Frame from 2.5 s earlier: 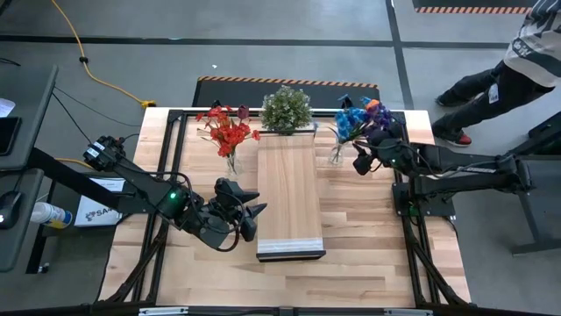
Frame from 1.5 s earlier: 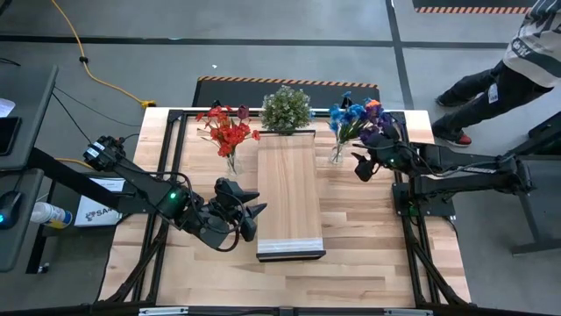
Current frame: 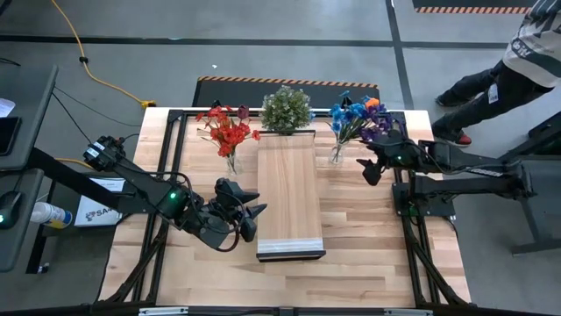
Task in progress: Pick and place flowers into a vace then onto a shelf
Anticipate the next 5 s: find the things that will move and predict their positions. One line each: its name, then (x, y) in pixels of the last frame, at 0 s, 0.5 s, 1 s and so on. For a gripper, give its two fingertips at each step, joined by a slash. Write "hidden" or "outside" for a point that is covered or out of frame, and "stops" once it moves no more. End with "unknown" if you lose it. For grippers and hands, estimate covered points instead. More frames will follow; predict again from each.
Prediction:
robot's right gripper: (356, 159)/(364, 147) (366, 178)/(373, 167) (368, 184)/(374, 174) (400, 179)/(405, 169) (423, 176)/(425, 168) (430, 175)/(436, 165) (419, 178)/(431, 167) (410, 180)/(421, 170) (396, 173)/(404, 165) (389, 167)/(397, 159) (381, 167)/(387, 159)

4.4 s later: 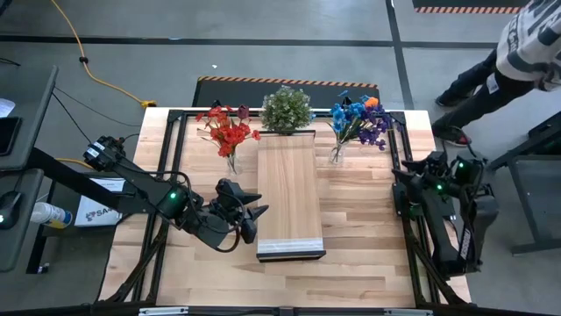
robot's right gripper: (391, 168)/(399, 160) (382, 169)/(387, 160) (382, 161)/(386, 152) (395, 154)/(396, 140) (413, 146)/(415, 129) (406, 135)/(405, 119) (405, 146)/(400, 129) (386, 158)/(381, 143) (377, 179)/(372, 164) (391, 176)/(391, 164) (371, 173)/(373, 162)

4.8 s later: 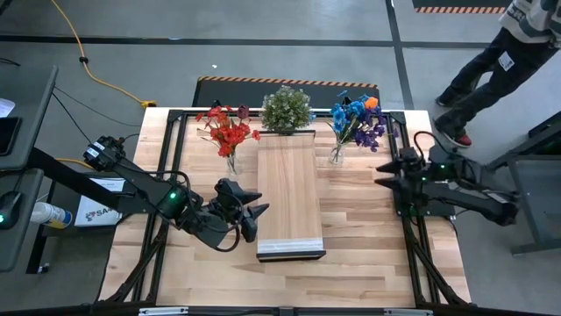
robot's right gripper: (375, 180)/(375, 169) (367, 166)/(371, 159) (348, 171)/(352, 163) (348, 163)/(354, 155) (347, 165)/(352, 157) (341, 162)/(347, 152) (337, 158)/(345, 148) (337, 157)/(345, 148) (335, 158)/(346, 144) (333, 162)/(342, 146) (336, 155)/(349, 142)

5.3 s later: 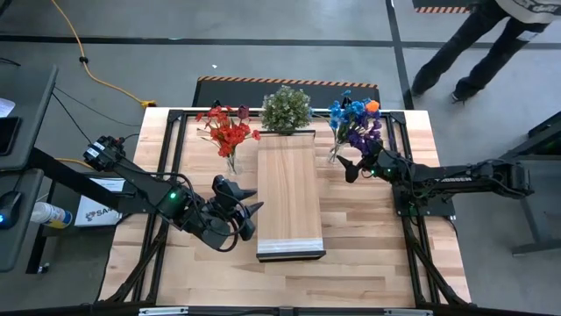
blue and purple flower bouquet: (354, 124) (350, 121) (344, 109) (340, 118) (337, 117) stops
clear glass vase: (336, 154) (333, 152) (328, 144) (322, 146) stops
robot's right gripper: (336, 154)/(349, 142) (328, 148)/(340, 135) (326, 147)/(339, 135) (323, 153)/(336, 140) (322, 153)/(334, 140) (320, 148)/(333, 134) (320, 144)/(333, 130) (318, 142)/(330, 129) (311, 139)/(323, 127) (314, 137)/(320, 131) (314, 138)/(321, 131)

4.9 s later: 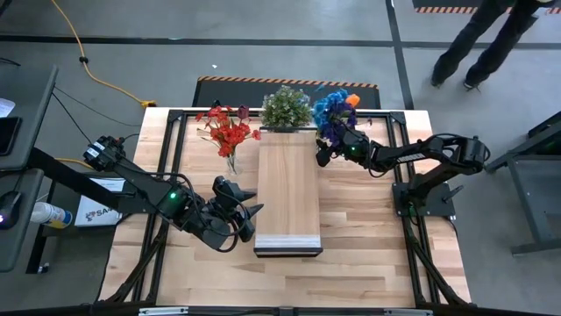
blue and purple flower bouquet: (335, 118) (337, 119) (339, 120) (349, 118) (360, 116) (372, 114) (355, 134) (338, 154) (318, 177) (306, 189) (301, 193)
clear glass vase: (322, 145) (323, 146) (324, 147) (335, 145) (341, 146) (346, 147) (332, 169) (318, 191) (303, 208) (294, 217) (290, 221)
robot's left gripper: (256, 194)/(264, 204) (256, 193)/(264, 204) (257, 194)/(265, 204) (257, 194)/(265, 204) (258, 197)/(265, 207) (259, 203)/(266, 213) (259, 208)/(266, 218) (256, 214)/(262, 224) (235, 228)/(241, 238) (228, 231)/(235, 240) (226, 228)/(232, 238)
robot's right gripper: (314, 138)/(321, 130) (319, 138)/(326, 131) (321, 139)/(327, 133) (330, 137)/(337, 131) (338, 137)/(345, 131) (343, 137)/(350, 129) (335, 156)/(339, 146) (316, 183)/(318, 171) (298, 205)/(301, 193) (288, 214)/(290, 201) (285, 217)/(288, 204)

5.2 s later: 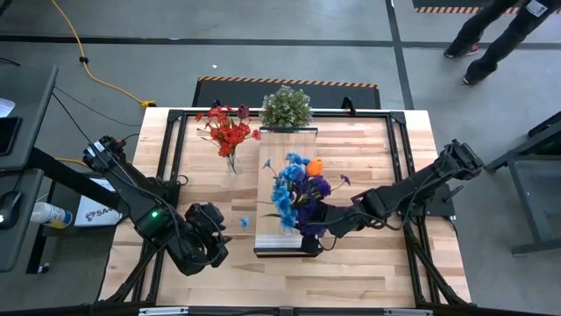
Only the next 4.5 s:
robot's left gripper: (226, 228)/(232, 238) (225, 229)/(232, 239) (225, 229)/(232, 239) (225, 229)/(232, 239) (225, 229)/(232, 239) (225, 229)/(232, 239) (218, 217)/(226, 226) (204, 196)/(213, 204) (204, 194)/(213, 201) (206, 188)/(217, 196)
robot's right gripper: (283, 220)/(285, 207) (283, 222)/(285, 208) (284, 225)/(286, 208) (286, 227)/(288, 209) (296, 227)/(297, 208) (312, 225)/(312, 206) (337, 235)/(334, 215) (348, 228)/(345, 208) (346, 218)/(345, 199) (345, 212)/(344, 192)

